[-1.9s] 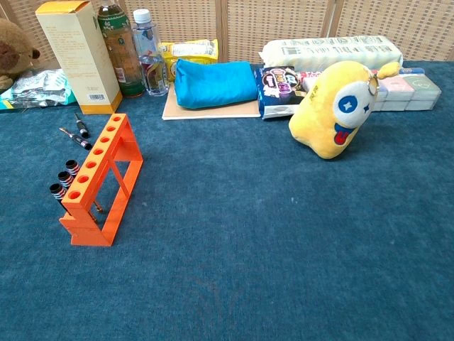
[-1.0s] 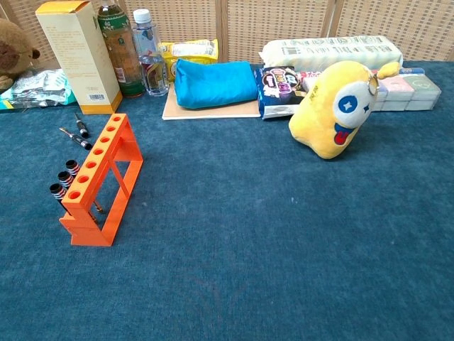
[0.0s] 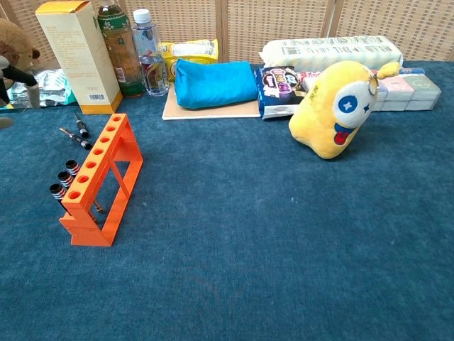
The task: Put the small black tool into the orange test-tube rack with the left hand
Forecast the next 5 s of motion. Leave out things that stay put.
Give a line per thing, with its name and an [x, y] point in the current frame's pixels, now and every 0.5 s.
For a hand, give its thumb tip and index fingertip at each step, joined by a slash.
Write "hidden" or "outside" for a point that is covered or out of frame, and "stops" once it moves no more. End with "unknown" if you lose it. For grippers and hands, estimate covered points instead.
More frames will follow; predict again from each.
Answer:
black screwdriver with copper tip: [78, 140] [78, 140] [78, 140] [78, 140] [78, 140] [78, 140] [78, 140] [78, 140] [76, 140] [68, 133] [46, 105]
black screwdriver with silver tip: [82, 126] [82, 126] [82, 126] [82, 126] [82, 126] [82, 126] [82, 126] [82, 126] [86, 124] [99, 117] [99, 117]
left robot hand: [11, 121]/[35, 106] [43, 129]/[62, 115] [52, 139]/[75, 123] [63, 141]/[83, 128] [73, 142]/[90, 131] [77, 144]/[92, 135] [79, 146]/[92, 138] [81, 147]/[93, 140] [79, 147]/[89, 143] [69, 138]/[79, 135] [30, 108]/[43, 101]

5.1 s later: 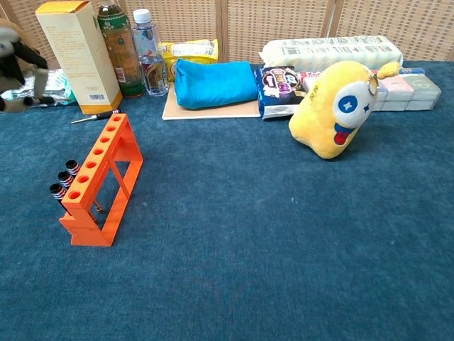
black screwdriver with copper tip: [43, 101] [5, 95] [3, 108] [18, 99] [35, 98] [35, 107] [33, 126] [47, 131] [57, 139] [69, 141] [69, 144]
left robot hand: [25, 104]/[38, 97] outside outside [0, 89]/[2, 67] [10, 92]/[16, 71] [8, 101]/[18, 80] [7, 120]/[18, 101] [24, 125]/[35, 106] [35, 132]/[47, 115] [48, 135]/[59, 117] [49, 138]/[59, 121]

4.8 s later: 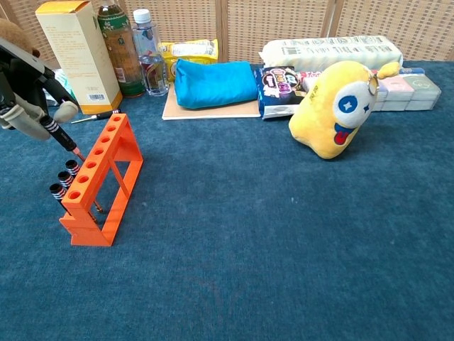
black screwdriver with copper tip: [67, 143] [73, 146] [72, 147] [69, 148] [72, 154] [86, 169] [89, 170] stops
left robot hand: [47, 136]/[57, 119] [53, 141]/[63, 123] [51, 141]/[62, 123] [49, 141]/[60, 124] [48, 144]/[64, 129] [50, 140]/[85, 136] [44, 137]/[87, 131] [32, 139]/[77, 132] [38, 145]/[83, 138] [48, 152]/[93, 144] [43, 150]/[89, 142]

